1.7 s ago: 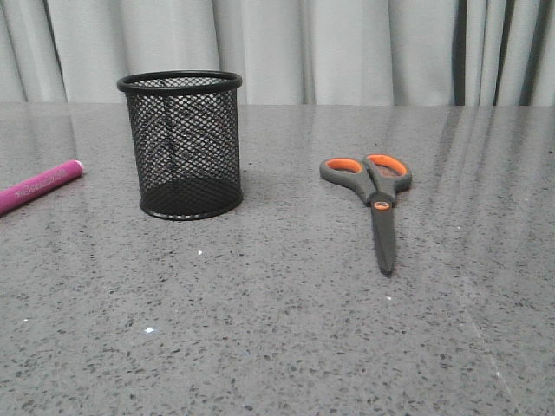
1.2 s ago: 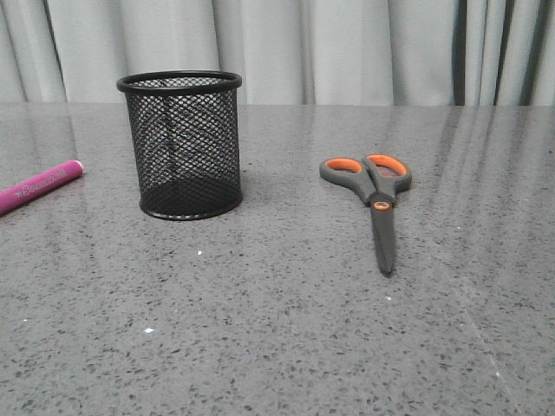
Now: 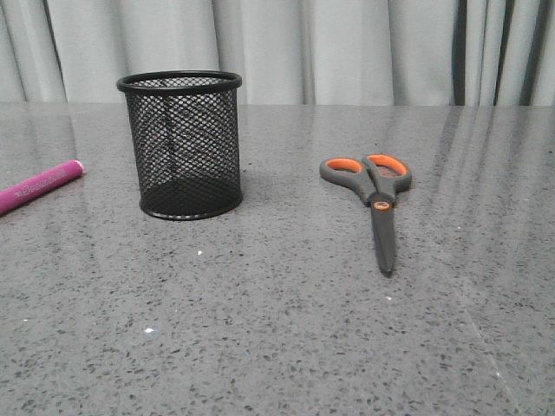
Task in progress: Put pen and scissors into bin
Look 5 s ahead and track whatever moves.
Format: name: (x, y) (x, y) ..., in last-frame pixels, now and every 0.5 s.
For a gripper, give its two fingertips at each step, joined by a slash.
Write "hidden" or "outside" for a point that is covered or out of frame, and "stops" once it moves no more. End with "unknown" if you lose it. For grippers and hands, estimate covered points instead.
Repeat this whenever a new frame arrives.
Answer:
pink pen: (36, 186) (36, 186) (36, 186) (36, 186) (36, 186) (36, 186) (36, 186) (36, 186) (36, 172) (33, 107) (90, 58)
left gripper: outside outside outside outside outside outside (29, 156)/(0, 149) (44, 183)/(1, 178) (44, 177)/(25, 170) (36, 115)/(19, 108) outside

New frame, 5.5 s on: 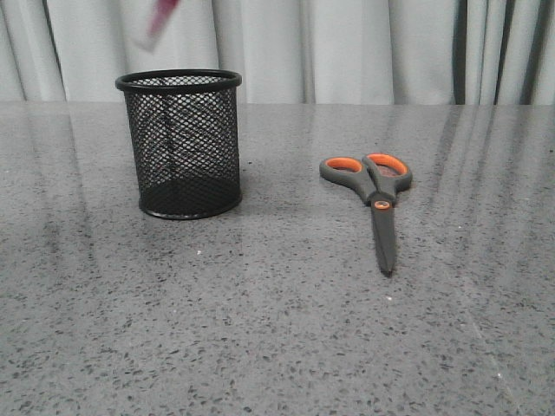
pink pen: (162, 13) (174, 53) (186, 93) (196, 125) stops
right gripper: outside outside outside outside outside outside outside outside (412, 132)/(482, 129) (383, 171)/(452, 167) (355, 211)/(421, 205)

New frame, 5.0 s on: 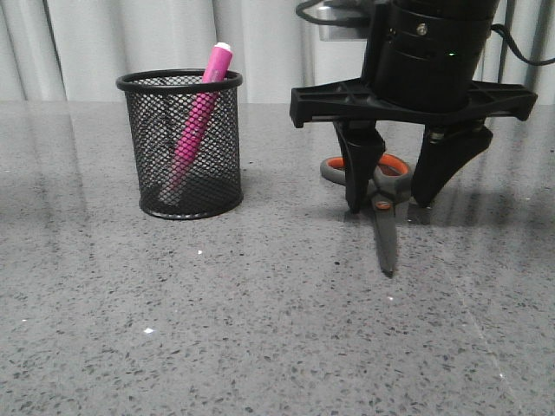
gray and orange scissors: (374, 194) (374, 194) (379, 192) (369, 81) (266, 10) (200, 13) (183, 23) (183, 50) (184, 62) (185, 72) (178, 76)
right gripper: (355, 211)/(421, 205) (349, 205)/(408, 202) (364, 201)/(399, 198) (354, 85)/(382, 87) outside outside outside (167, 27)/(186, 31) (170, 42)/(189, 48) (173, 58)/(192, 63) outside

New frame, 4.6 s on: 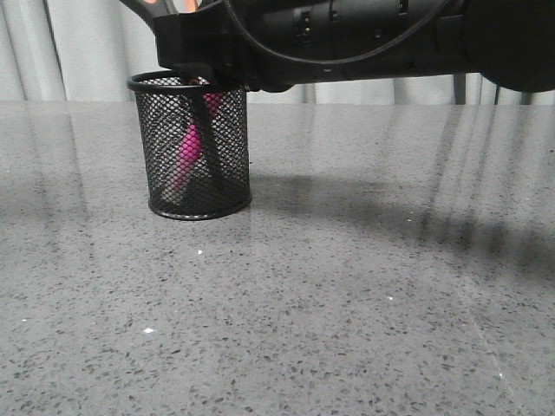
pink pen: (200, 126) (196, 124) (192, 122) stops
gray and orange scissors: (186, 74) (176, 77) (167, 80) stops

